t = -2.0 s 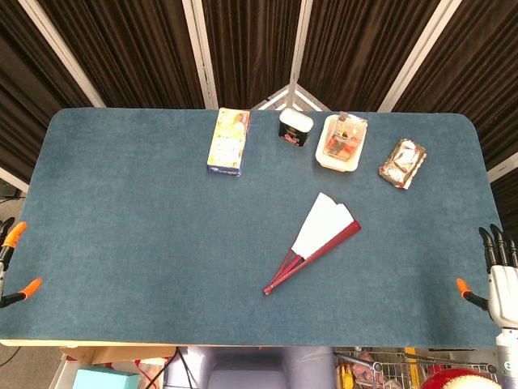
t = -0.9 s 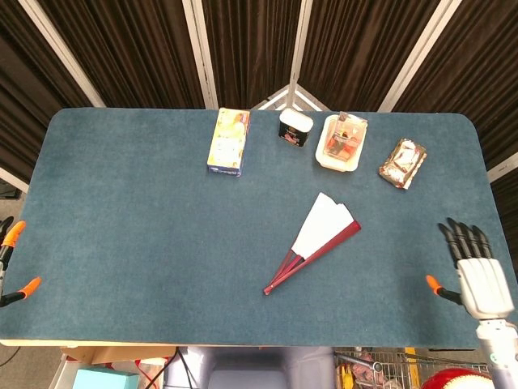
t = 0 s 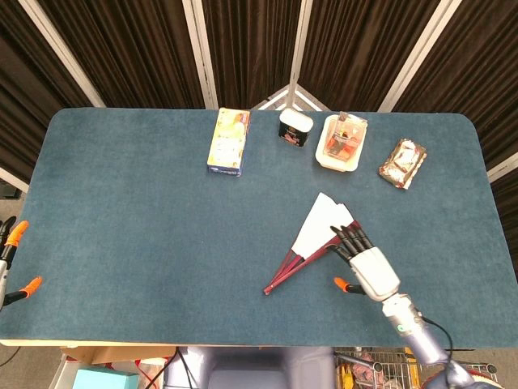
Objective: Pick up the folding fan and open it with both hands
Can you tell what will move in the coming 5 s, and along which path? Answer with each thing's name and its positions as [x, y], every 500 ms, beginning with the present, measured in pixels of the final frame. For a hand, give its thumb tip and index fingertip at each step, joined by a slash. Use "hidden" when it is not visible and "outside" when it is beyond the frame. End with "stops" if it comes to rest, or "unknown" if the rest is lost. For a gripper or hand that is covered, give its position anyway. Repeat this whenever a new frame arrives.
red and white folding fan: [319, 234] [319, 234] [319, 234] [319, 234] [318, 233] [317, 233] [313, 232] [312, 222] [304, 216] [291, 209] [271, 198]
left robot hand: [40, 278]/[27, 222] [40, 278]/[27, 222] [41, 277]/[27, 222] [41, 277]/[28, 221] [40, 277]/[27, 221] [41, 277]/[27, 221] [43, 278]/[28, 222] [43, 275]/[26, 219] [45, 268]/[28, 211] [64, 246]/[49, 188] [99, 225]/[90, 166]
right robot hand: [335, 279]/[327, 247] [304, 283]/[298, 255] [300, 277]/[295, 254] [295, 275]/[291, 256] [291, 271]/[288, 260] [292, 271]/[288, 261] [289, 261]/[285, 255] [290, 234]/[285, 229] [303, 204]/[296, 199] [304, 186]/[296, 179] [283, 173]/[275, 166]

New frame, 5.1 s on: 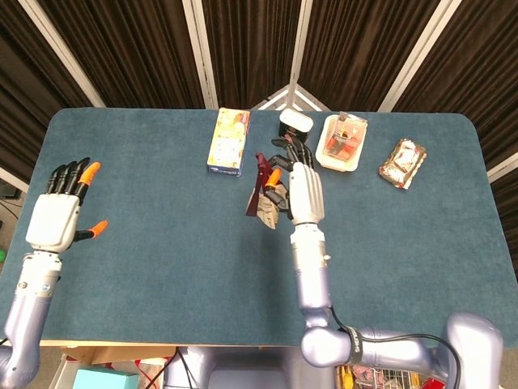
red and white folding fan: [266, 195] [250, 186] [245, 179] [242, 182] [242, 183] [243, 181] [250, 179] [270, 176] [291, 176] [298, 177] [298, 182]
left robot hand: [106, 222]/[99, 164] [142, 207]/[143, 163] [194, 207]/[196, 169] [221, 211]/[224, 177] [232, 214]/[227, 183] [224, 206]/[220, 187] [199, 195]/[198, 178] [175, 181]/[175, 169] [163, 173]/[163, 161] [163, 174]/[164, 162] [169, 178]/[169, 167]
right robot hand: [278, 170]/[269, 164] [258, 160]/[249, 155] [257, 150]/[247, 143] [254, 151]/[246, 143] [253, 152]/[245, 145] [263, 150]/[258, 143] [290, 150]/[287, 142] [322, 151]/[311, 147] [348, 153]/[332, 151] [355, 159]/[339, 156] [354, 165]/[337, 163]

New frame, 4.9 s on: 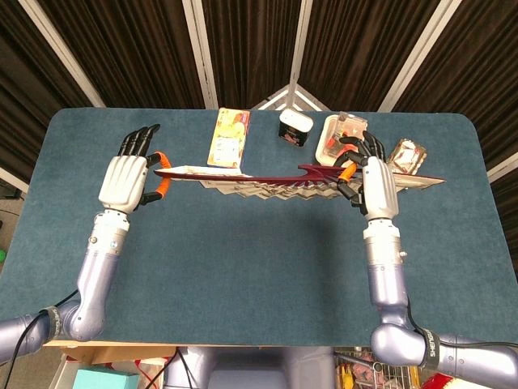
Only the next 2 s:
red and white folding fan: [297, 182] [303, 182] [299, 192] [299, 201] [299, 243]
left robot hand: [167, 178]/[168, 167] [176, 177]/[176, 165] [183, 183]/[184, 172] [180, 193]/[181, 184] [168, 205]/[170, 183]
right robot hand: [354, 165]/[337, 163] [355, 166]/[339, 165] [353, 180]/[339, 176] [354, 194]/[338, 192] [350, 213]/[342, 189]

